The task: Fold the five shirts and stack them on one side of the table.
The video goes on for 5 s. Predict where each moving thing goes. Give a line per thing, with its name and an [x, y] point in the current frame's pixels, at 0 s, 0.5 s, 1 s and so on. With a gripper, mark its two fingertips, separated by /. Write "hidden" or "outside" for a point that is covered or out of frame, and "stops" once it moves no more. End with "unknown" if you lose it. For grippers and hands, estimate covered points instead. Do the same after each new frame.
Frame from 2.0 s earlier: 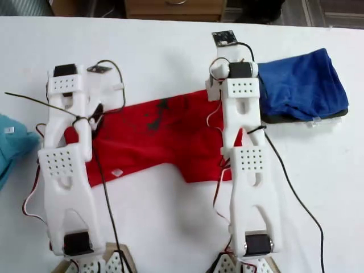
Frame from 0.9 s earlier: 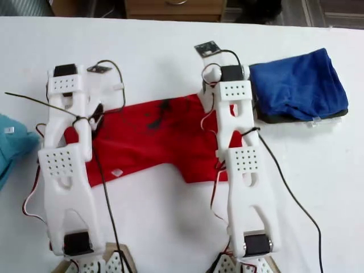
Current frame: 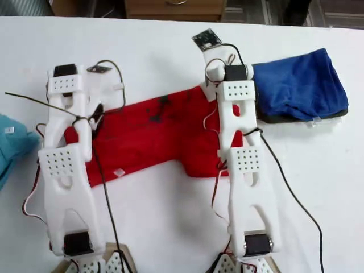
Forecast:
left gripper: [93, 137]/[86, 137] [93, 137]/[86, 137] [85, 140]/[78, 140] [85, 175]/[78, 173] [83, 184]/[76, 182] [79, 186]/[72, 183] [78, 189]/[71, 186] [104, 164]/[97, 161] [120, 177]/[114, 174] [107, 178]/[101, 175] [91, 175]/[84, 172]
right gripper: [219, 103]/[226, 101] [223, 96]/[230, 94] [227, 90]/[234, 88] [216, 87]/[223, 85] [215, 122]/[222, 120] [216, 167]/[224, 164] [226, 171]/[233, 168] [223, 168]/[230, 164] [226, 174]/[233, 171] [218, 179]/[226, 173] [210, 183]/[218, 170]

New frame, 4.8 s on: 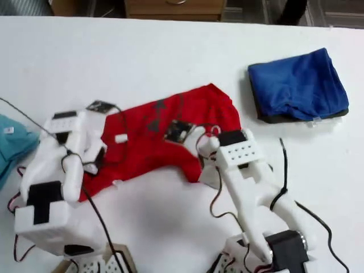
red shirt: [155, 139] [155, 139] [155, 138] [153, 137] [151, 135] [147, 133] stops
left gripper: [91, 175]/[84, 172] [91, 175]/[84, 172] [91, 175]/[84, 172] [91, 175]/[84, 172] [91, 175]/[84, 172] [91, 175]/[84, 172] [91, 175]/[84, 172] [91, 175]/[84, 172] [91, 175]/[84, 172] [87, 173]/[79, 170] [78, 166]/[66, 166]
right gripper: [211, 183]/[220, 173] [208, 184]/[216, 167] [209, 176]/[213, 169] [212, 163]/[215, 157] [212, 148]/[216, 143] [203, 126]/[207, 121] [206, 106]/[210, 100] [206, 98]/[212, 92] [190, 110]/[196, 104] [187, 120]/[193, 115] [204, 125]/[210, 120]

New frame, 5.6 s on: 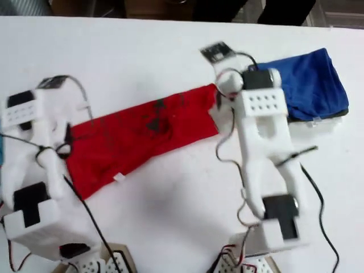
red shirt: [144, 134] [144, 134] [144, 134] [135, 136] [120, 141] [125, 141] [142, 136] [156, 132] [158, 131] [160, 129] [162, 130]
left gripper: [67, 159]/[52, 160] [79, 164]/[57, 171] [82, 165]/[60, 172] [70, 163]/[54, 169] [48, 161]/[42, 164] [70, 154]/[64, 156] [114, 136]/[108, 135] [146, 124]/[140, 123] [146, 120]/[140, 118] [146, 115]/[140, 113] [150, 117]/[144, 114]
right gripper: [224, 131]/[231, 127] [248, 169]/[255, 164] [251, 183]/[258, 178] [253, 183]/[259, 179] [255, 184]/[262, 180] [261, 196]/[268, 194] [264, 201]/[271, 200] stops

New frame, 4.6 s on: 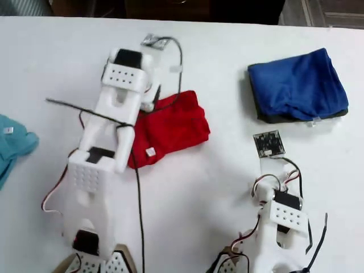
left gripper: [146, 114]/[140, 112] [151, 117]/[145, 115] [156, 121]/[150, 118] [165, 126]/[160, 123] [180, 135]/[175, 132] [191, 147]/[185, 144] [188, 136]/[182, 133] [188, 115]/[180, 112] [190, 112]/[183, 109] [164, 84]/[157, 82] [103, 97]/[95, 98]

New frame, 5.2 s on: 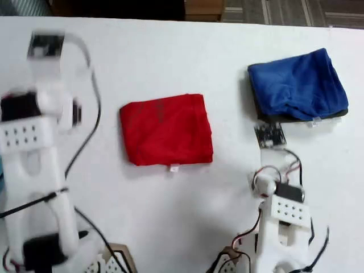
red shirt: [167, 131] [167, 131] [167, 131] [167, 132] [167, 133] [213, 103] [259, 73] [300, 70] [301, 65] [295, 73] [298, 80]
left gripper: [74, 118]/[66, 119] [80, 180]/[72, 181] [81, 182]/[73, 183] stops
right gripper: [262, 193]/[271, 191] [225, 143]/[250, 134] [181, 127]/[216, 121] [184, 136]/[215, 129] [184, 136]/[201, 131] [221, 111]/[233, 107] [259, 86]/[264, 82] [290, 81]/[296, 78] [289, 77]/[296, 74] [290, 83]/[297, 80] [309, 94]/[316, 91]

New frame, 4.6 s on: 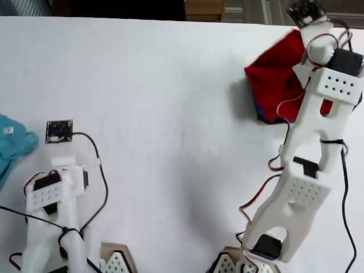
red shirt: [293, 76] [299, 81] [308, 77] [303, 77] [300, 79] [303, 84] [304, 82] [301, 81] [298, 81] stops
right gripper: [291, 85]/[297, 82] [314, 96]/[321, 93] [337, 89]/[344, 91] [324, 90]/[334, 92] [312, 91]/[325, 94] [309, 94]/[324, 100] [322, 83]/[335, 92] [318, 85]/[332, 92] [313, 89]/[328, 94] [320, 82]/[334, 89] [314, 82]/[329, 88]

